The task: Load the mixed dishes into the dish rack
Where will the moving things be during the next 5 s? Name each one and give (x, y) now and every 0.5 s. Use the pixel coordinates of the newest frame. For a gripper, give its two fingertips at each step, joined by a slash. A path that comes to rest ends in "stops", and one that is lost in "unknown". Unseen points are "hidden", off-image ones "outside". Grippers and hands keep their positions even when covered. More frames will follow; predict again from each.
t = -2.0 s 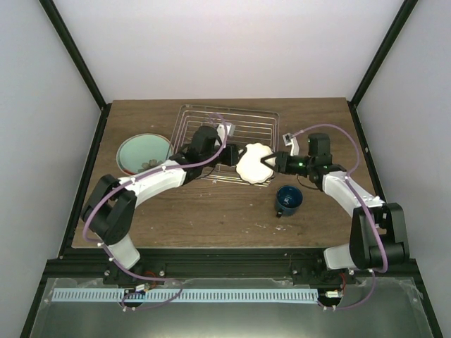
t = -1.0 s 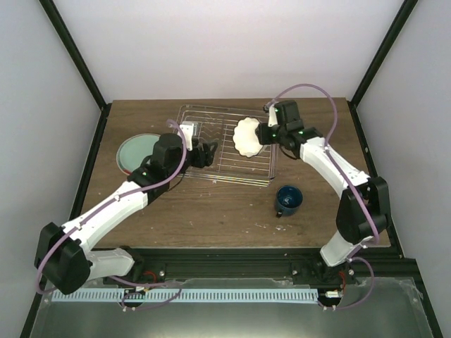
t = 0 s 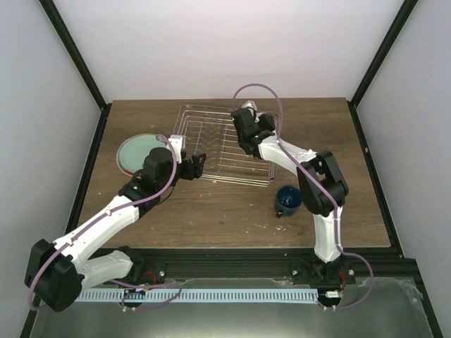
white scalloped bowl: (259, 125) (262, 130) (258, 134) (256, 140) (255, 145) (254, 150) (254, 150) (254, 150) (255, 146) (257, 140) (258, 135)
wire dish rack: (225, 144) (227, 144) (226, 144) (226, 144) (226, 144) (226, 144) (226, 144) (226, 144) (227, 140) (228, 135) (229, 131)
robot's left gripper: (186, 153)/(205, 155) (185, 152)/(205, 155) (185, 152)/(205, 155) (186, 152)/(205, 155) (187, 155)/(206, 157) (186, 157)/(205, 160) (190, 161)/(208, 164) (218, 181)/(236, 187) (238, 173)/(256, 180) (246, 168)/(263, 173) (252, 160)/(270, 165)
robot's right gripper: (266, 120)/(271, 117) (261, 121)/(264, 117) (255, 130)/(262, 123) (249, 147)/(264, 131) (241, 153)/(258, 137) (238, 151)/(257, 136) (242, 153)/(265, 141) (259, 150)/(286, 143) (270, 147)/(299, 142) stops

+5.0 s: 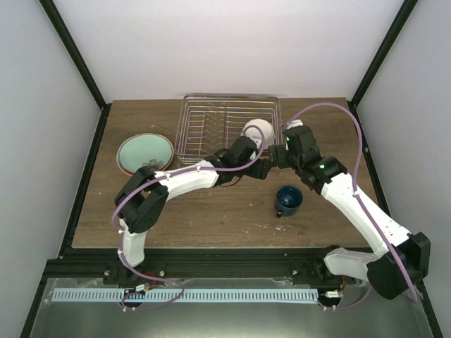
dark blue mug: (288, 201) (288, 201) (288, 201) (288, 201) (288, 202) (285, 203) (273, 198) (259, 179) (244, 160) (248, 155) (254, 151)
robot's left gripper: (252, 160)/(269, 166) (259, 175)/(276, 183) (269, 181)/(286, 191) (271, 185)/(286, 193) (278, 190)/(282, 193) (279, 192)/(281, 193) (261, 191)/(262, 192) (246, 191)/(247, 191) (232, 157)/(233, 157) (234, 142)/(234, 142) (240, 146)/(241, 145)
robot's right gripper: (273, 149)/(302, 144) (276, 147)/(306, 143) (279, 146)/(309, 142) (288, 145)/(319, 142) (295, 144)/(328, 143) (297, 145)/(329, 144) (294, 144)/(326, 143) (281, 143)/(309, 140) (271, 150)/(291, 145) (261, 167)/(270, 163) (253, 171)/(259, 168)

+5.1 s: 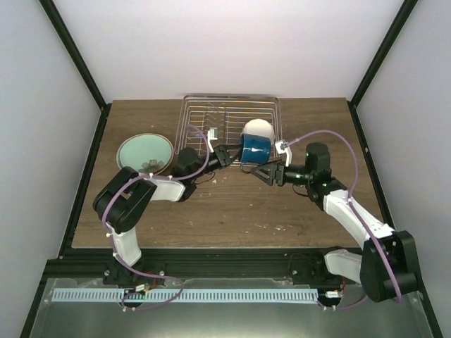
dark blue mug: (255, 150) (254, 149) (252, 149) (249, 150) (251, 149) (258, 142) (258, 131) (253, 123) (249, 128) (243, 137) (241, 143)
robot's left gripper: (244, 146)/(244, 145) (247, 144)/(247, 143) (243, 149)/(243, 149) (242, 149)/(243, 149) (240, 157)/(242, 155) (230, 153)/(237, 153) (203, 146)/(222, 147) (182, 161)/(204, 162) (178, 164)/(200, 166) (178, 166)/(200, 167) (174, 166)/(197, 167)
robot's right gripper: (251, 171)/(257, 167) (251, 167)/(254, 166) (250, 167)/(253, 165) (250, 166)/(251, 166) (251, 164)/(252, 164) (260, 158)/(261, 157) (260, 146)/(262, 146) (258, 134)/(260, 134) (255, 140)/(257, 139) (251, 148)/(253, 147) (253, 152)/(255, 151)

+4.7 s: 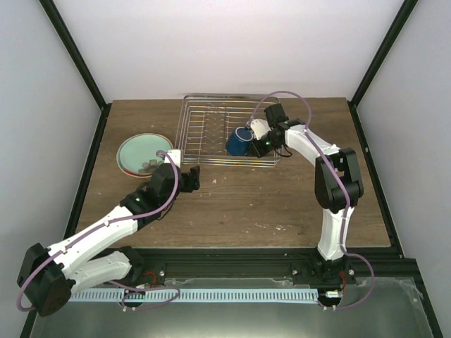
robot's left gripper: (177, 166)/(199, 168) (171, 167)/(194, 167) (151, 163)/(178, 161) (117, 163)/(143, 154) (122, 164)/(145, 153) (117, 160)/(139, 149) (117, 163)/(138, 152) (118, 165)/(138, 153) (114, 162)/(134, 150) (117, 161)/(137, 149) (120, 162)/(139, 150)
robot's right gripper: (249, 152)/(251, 151) (255, 151)/(258, 149) (253, 148)/(263, 143) (256, 147)/(269, 142) (261, 152)/(276, 148) (261, 155)/(276, 150) stops

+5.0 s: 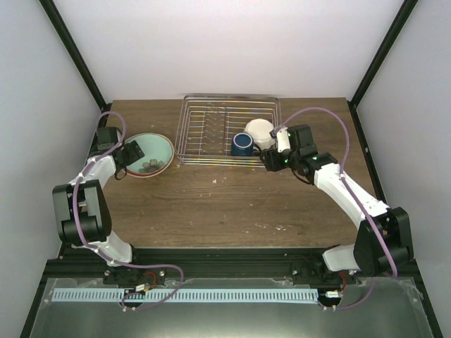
mint green flower plate: (146, 154) (149, 151) (152, 150) (151, 150) (147, 155) (145, 156) (146, 151) (149, 148) (165, 154) (187, 164) (196, 170)
robot's left gripper: (120, 162)/(139, 150) (125, 161)/(138, 153) (131, 160)/(135, 157) (131, 159)/(133, 157) (122, 167)/(123, 166) (124, 168)/(124, 168) (125, 163)/(125, 162) (123, 155)/(124, 154) (147, 163)/(148, 162) (164, 168)/(164, 168) (169, 170)/(170, 170)
robot's right gripper: (260, 157)/(275, 153) (261, 158)/(275, 153) (261, 157)/(275, 153) (261, 157)/(276, 153) (261, 158)/(275, 153) (261, 158)/(275, 154) (260, 159)/(274, 155) (253, 160)/(266, 156) (233, 161)/(242, 156) (217, 160)/(224, 155) (211, 165)/(218, 162)

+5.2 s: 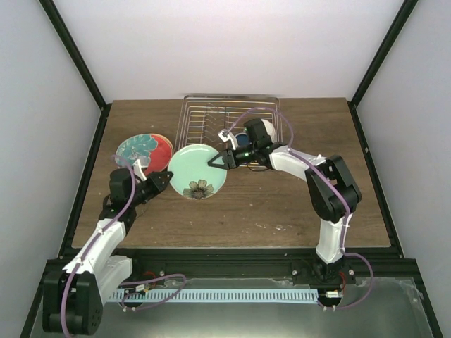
mint green flower plate: (197, 171) (198, 173) (199, 166) (209, 134) (218, 105) (218, 96) (217, 102) (218, 108) (216, 109) (215, 108) (219, 106)
robot's left gripper: (172, 173)/(172, 173) (169, 174)/(174, 171) (161, 168)/(174, 161) (146, 167)/(165, 158) (149, 169)/(168, 161) (148, 169)/(165, 159) (149, 169)/(167, 159) stops
robot's right gripper: (209, 164)/(211, 163) (210, 165)/(211, 165) (211, 155)/(213, 154) (223, 130)/(225, 129) (238, 85)/(238, 83) (233, 96)/(234, 94) (232, 95)/(232, 93) (231, 103)/(232, 101) (227, 105)/(227, 103) (227, 105)/(227, 102) (232, 101)/(233, 99)

